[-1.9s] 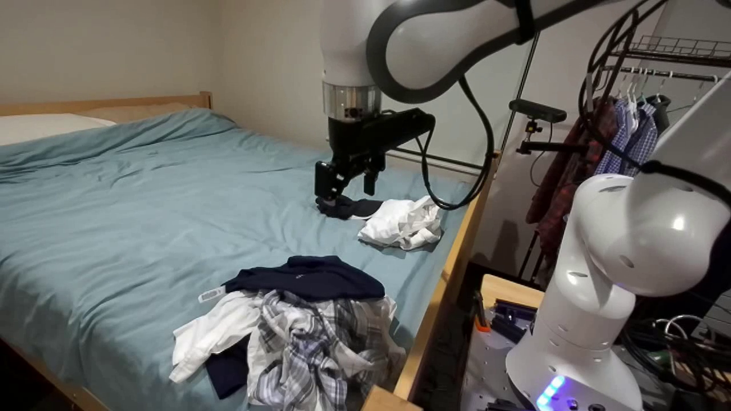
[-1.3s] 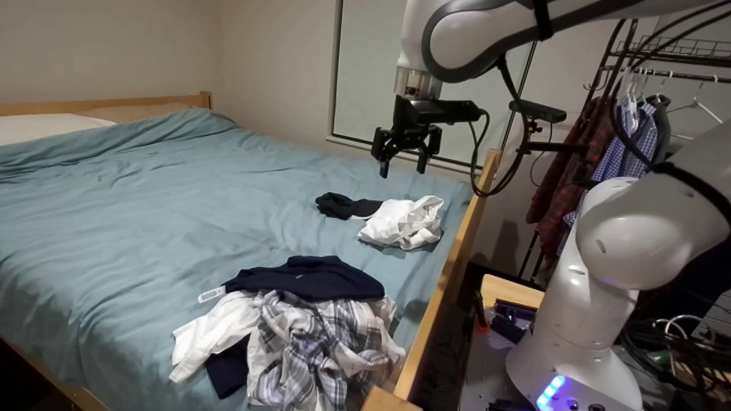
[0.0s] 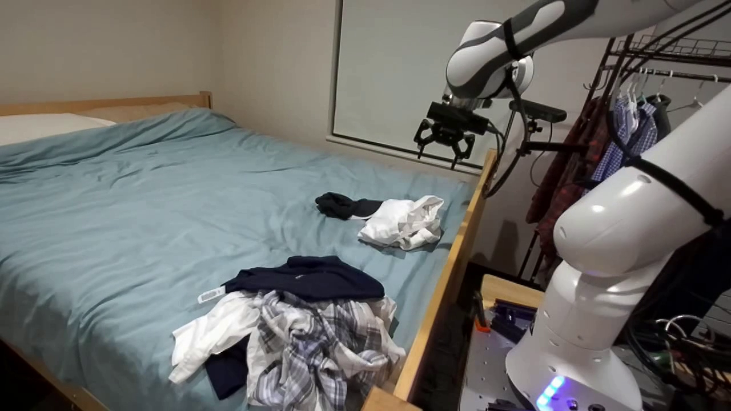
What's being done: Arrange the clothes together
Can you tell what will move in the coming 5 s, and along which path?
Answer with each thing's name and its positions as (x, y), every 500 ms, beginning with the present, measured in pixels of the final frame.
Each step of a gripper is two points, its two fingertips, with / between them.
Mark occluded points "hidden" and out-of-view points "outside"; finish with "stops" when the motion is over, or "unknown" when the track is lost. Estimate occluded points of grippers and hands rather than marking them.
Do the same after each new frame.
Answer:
small white garment: (403, 223) (403, 223) (403, 223) (403, 223) (403, 223) (403, 224) (404, 226) (401, 225) (390, 223) (378, 220) (356, 223)
gripper: (450, 168)/(421, 158) (451, 191)/(427, 177) (448, 212)/(425, 201) (449, 221)/(427, 210) (434, 218)/(412, 207) (439, 239)/(418, 228) (436, 243)/(421, 236) (429, 240)/(423, 237) (417, 231)/(415, 231) (392, 213)/(391, 212) (356, 203)/(354, 202)

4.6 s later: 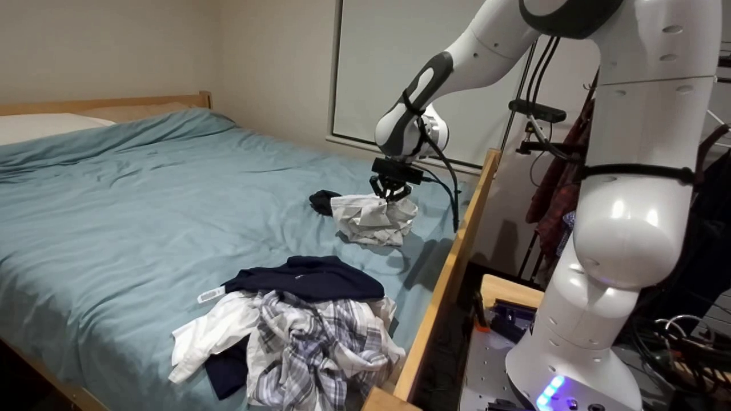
small white garment: (376, 219) (351, 224) (327, 224) (327, 211) (344, 200) (318, 212) (304, 224) (294, 234) (290, 241) stops
gripper: (385, 209)/(383, 209) (350, 202)/(348, 201) (326, 193)/(324, 192) (335, 173)/(333, 173) (361, 172)/(359, 172) (330, 179)/(328, 178) (306, 189)/(302, 188) (309, 186)/(291, 182) (323, 182)/(293, 176) (406, 186)/(379, 191) (421, 184)/(395, 194)

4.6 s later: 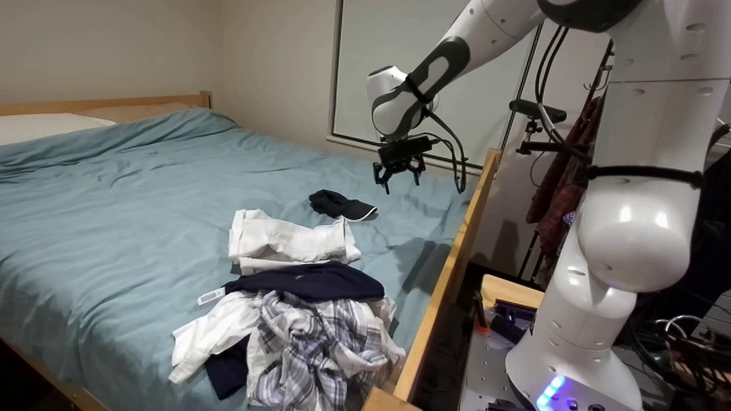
gripper: (416, 184)/(389, 192) (421, 185)/(395, 195) (393, 193)/(370, 206) (353, 204)/(333, 219) (344, 216)/(326, 229) (343, 237)/(336, 248) (354, 242)/(353, 252) (344, 245)/(343, 258) (332, 279)/(333, 304) (335, 280)/(335, 309) (342, 279)/(347, 313)

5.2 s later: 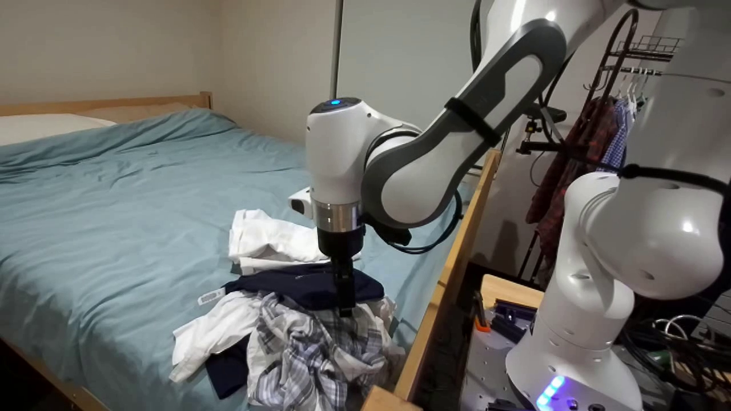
navy shirt with logo: (308, 285) (308, 286) (307, 283) (307, 281) (306, 278) (306, 280) (305, 290) (297, 292) (298, 273) (294, 237) (294, 239)
plaid shirt: (316, 352) (316, 351) (316, 348) (316, 346) (316, 345) (316, 347) (313, 356) (308, 355) (312, 338) (314, 310) (316, 316)
white long-sleeved shirt: (268, 329) (268, 329) (268, 328) (268, 327) (268, 326) (268, 327) (268, 330) (263, 330) (267, 321) (274, 303) (274, 305)
gripper: (340, 279)/(345, 313) (334, 281)/(335, 315) (331, 270)/(330, 303) (331, 251)/(326, 285) (330, 250)/(323, 283) (340, 254)/(330, 283) (333, 309)/(326, 341) (324, 319)/(321, 332) (324, 284)/(324, 286) (318, 218)/(317, 219) (317, 215)/(316, 216)

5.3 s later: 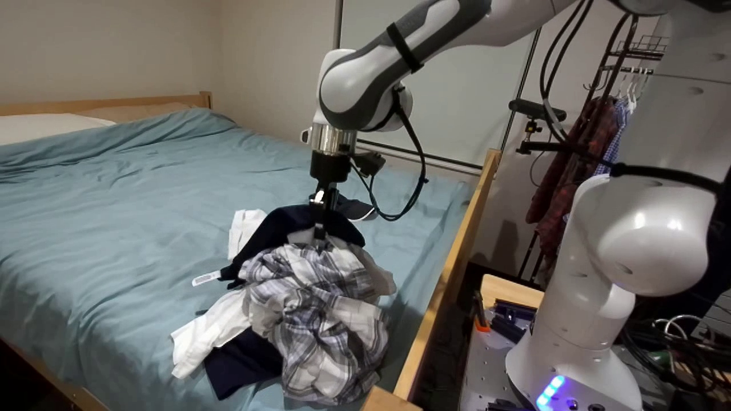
navy shirt with logo: (294, 241) (297, 257) (298, 257) (300, 254) (301, 252) (300, 242) (281, 195) (268, 150) (271, 148) (286, 186) (300, 224)
white long-sleeved shirt: (274, 306) (274, 315) (274, 315) (274, 314) (274, 313) (276, 305) (278, 270) (266, 241) (257, 239) (251, 259) (246, 278)
gripper: (321, 237)/(320, 238) (330, 262)/(327, 267) (332, 255)/(322, 268) (325, 237)/(313, 249) (323, 250)/(317, 257) (317, 237)/(316, 238) (300, 169)/(298, 169) (278, 114)/(275, 114) (288, 110)/(286, 111) (307, 177)/(305, 179) (299, 261)/(295, 264)

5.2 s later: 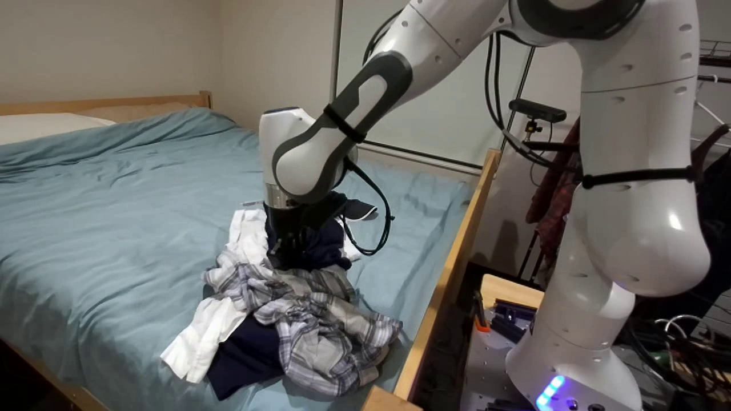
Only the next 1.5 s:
gripper: (296, 272)/(289, 280) (293, 259)/(276, 274) (296, 217)/(277, 227) (347, 169)/(336, 172)

